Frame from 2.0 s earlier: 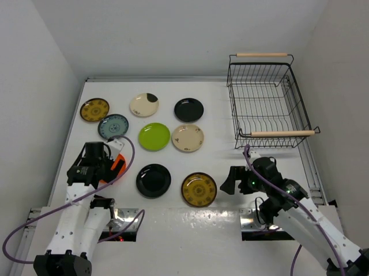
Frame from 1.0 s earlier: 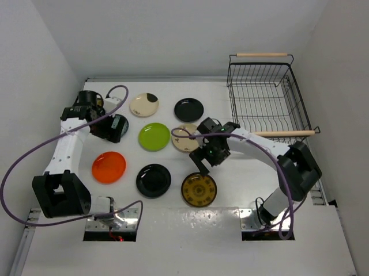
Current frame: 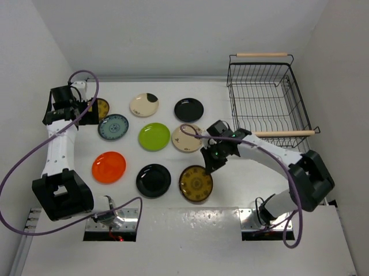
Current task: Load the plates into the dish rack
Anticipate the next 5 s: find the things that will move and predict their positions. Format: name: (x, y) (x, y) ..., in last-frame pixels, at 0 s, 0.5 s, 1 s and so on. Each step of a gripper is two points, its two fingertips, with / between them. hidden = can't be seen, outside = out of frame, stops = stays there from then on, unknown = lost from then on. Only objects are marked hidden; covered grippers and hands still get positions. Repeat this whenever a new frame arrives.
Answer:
yellow patterned plate: (195, 183) (219, 88) hidden hidden hidden hidden (289, 118) (289, 118) hidden (289, 118) (289, 118)
yellow patterned plate: (95, 110) (95, 110) (95, 110) (95, 110) (95, 110) (95, 110) (94, 110) (102, 110) (108, 99) (170, 96) (176, 102)
blue patterned plate: (113, 126) (113, 126) (113, 126) (113, 126) (113, 126) (113, 126) (113, 127) (117, 131) stops
robot's left gripper: (73, 119)/(95, 119) (75, 111)/(96, 111) (76, 109)/(96, 109) (77, 111)/(96, 111) (75, 110)/(94, 110) (75, 117)/(93, 115) (75, 120)/(91, 115) (88, 114)/(88, 114) (93, 99)/(93, 99) (156, 81)/(156, 81) (160, 89)/(164, 92)
robot's right gripper: (208, 172)/(208, 172) (238, 83)/(238, 83) (294, 93)/(294, 93) (303, 111)/(303, 111) (298, 114)/(298, 114) (288, 119)/(301, 116) (287, 113)/(306, 109) (284, 107)/(305, 104) (250, 97)/(272, 91) (195, 97)/(211, 90) (188, 103)/(188, 103)

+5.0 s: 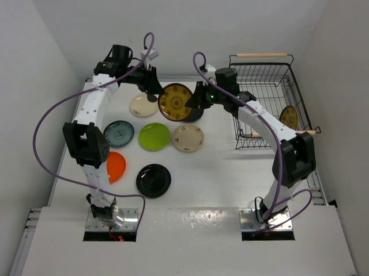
yellow patterned plate: (176, 102) (246, 88) (284, 113) (284, 118) (285, 118) (285, 118) (285, 118) (285, 118) (285, 118) (285, 118) hidden
beige floral plate: (187, 138) (187, 138) (187, 138) (187, 138) (187, 138) (187, 138) (187, 138) (189, 136) (196, 126) hidden (278, 117)
robot's left gripper: (160, 89)/(164, 92) (111, 83)/(130, 88) (108, 89)/(126, 94) (105, 91)/(124, 96) (104, 91)/(122, 96) (102, 91)/(121, 96) (96, 101)/(115, 106) stops
robot's right gripper: (188, 103)/(188, 103) (273, 74)/(273, 74) (293, 112)/(294, 111) (292, 124)/(292, 124) (283, 123)/(297, 121) (251, 85)/(252, 84) (192, 126)/(207, 123) (201, 137)/(202, 137) (214, 109)/(214, 109) (297, 89)/(297, 89) (292, 111)/(292, 111)

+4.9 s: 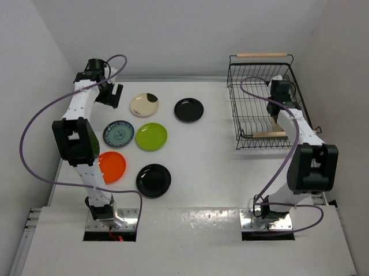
cream plate with dark patch: (144, 105) (144, 105) (144, 105) (144, 105) (149, 107) (167, 106) (180, 106) (202, 93) (263, 107) (271, 115) (275, 116)
robot's left gripper: (95, 102)/(114, 107) (95, 102)/(114, 107) (106, 106)/(124, 109) (124, 106)/(138, 106) (139, 107)/(139, 107) (142, 84)/(142, 84) (170, 98)/(170, 98) (137, 85)/(152, 91) (119, 97)/(136, 103) (116, 98)/(134, 104) (116, 98)/(133, 104)
robot's right gripper: (291, 111)/(291, 111) (291, 113)/(291, 113) (281, 119)/(292, 116) (274, 103)/(294, 97) (261, 98)/(284, 92) (215, 103)/(234, 96) (191, 108)/(195, 108) (216, 94)/(216, 94) (284, 96)/(284, 96) (281, 118)/(281, 118) (286, 113)/(286, 113)

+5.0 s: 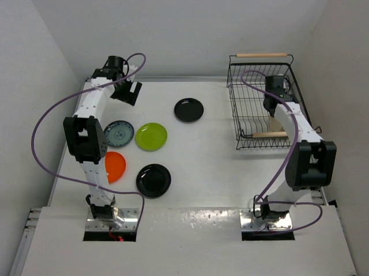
black plate: (153, 181) (153, 181) (153, 181) (153, 181) (154, 179) (175, 154) (266, 82) (269, 115) (266, 120) stops
robot's left gripper: (115, 98)/(133, 104) (115, 99)/(132, 105) (113, 99)/(131, 105) (74, 109)/(94, 108) (67, 129)/(88, 125) (66, 123)/(87, 119) (67, 113)/(88, 111) (68, 114)/(89, 111) (70, 115)/(90, 113) (69, 114)/(89, 112) (67, 112)/(88, 110)
robot's right gripper: (286, 113)/(286, 113) (279, 122)/(284, 121) (268, 100)/(290, 96) (169, 145)/(181, 136) (165, 175)/(167, 174) (174, 145)/(174, 145) (289, 88)/(289, 88) (283, 109)/(283, 109) (277, 120)/(278, 120) (252, 92)/(267, 89) (195, 106)/(210, 105)

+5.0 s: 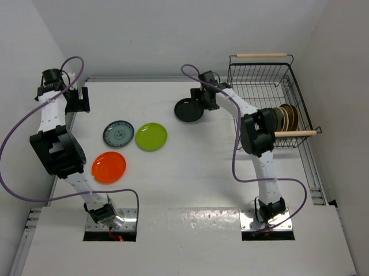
black plate: (189, 110) (187, 110) (184, 110) (217, 83) (262, 116) (262, 119) (261, 120) (262, 121) (263, 121) hidden hidden
blue patterned plate: (118, 133) (118, 133) (118, 133) (118, 133) (118, 133) (118, 133) (118, 133) (118, 133) (118, 133) (117, 133) (124, 125)
robot's left gripper: (67, 113)/(88, 111) (68, 111)/(88, 110) (68, 111)/(88, 110) (75, 109)/(95, 109) (83, 109)/(102, 110) (84, 111)/(103, 113) (91, 113)/(109, 116) (110, 125)/(125, 130) (100, 120)/(117, 124) (103, 135)/(111, 135) (107, 119)/(107, 119)
robot's right gripper: (196, 109)/(210, 108) (198, 109)/(203, 111) (197, 108)/(197, 108) (255, 65)/(255, 65) (276, 109)/(276, 109) (275, 112)/(275, 112) (270, 115)/(275, 113) (263, 105)/(282, 100) (246, 105)/(266, 98) (240, 110)/(258, 101) (230, 111)/(248, 101)

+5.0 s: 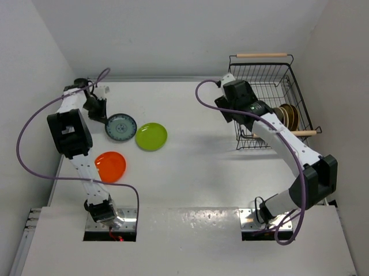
blue patterned plate: (121, 127) (164, 99) (177, 103) hidden (257, 118) (258, 120) stops
green plate: (151, 136) (151, 136) (151, 136) (151, 136) (151, 136) (151, 136) (151, 136) (151, 136) (151, 136) (146, 139) (222, 75)
robot's left gripper: (107, 122)/(107, 122) (150, 88)/(150, 88) (160, 97)/(160, 97) (117, 90)/(136, 98) (110, 118)/(127, 127) (102, 122)/(119, 130) (95, 126)/(113, 133) (89, 121)/(107, 127) (88, 125)/(106, 130) stops
robot's right gripper: (233, 111)/(251, 101) (184, 106)/(200, 97) (179, 107)/(179, 107) (241, 78)/(241, 78) (265, 112)/(265, 112) (262, 121)/(262, 121) (247, 107)/(266, 103) (174, 110)/(190, 107) (160, 129)/(167, 130) (161, 137)/(161, 137) (215, 70)/(215, 70)

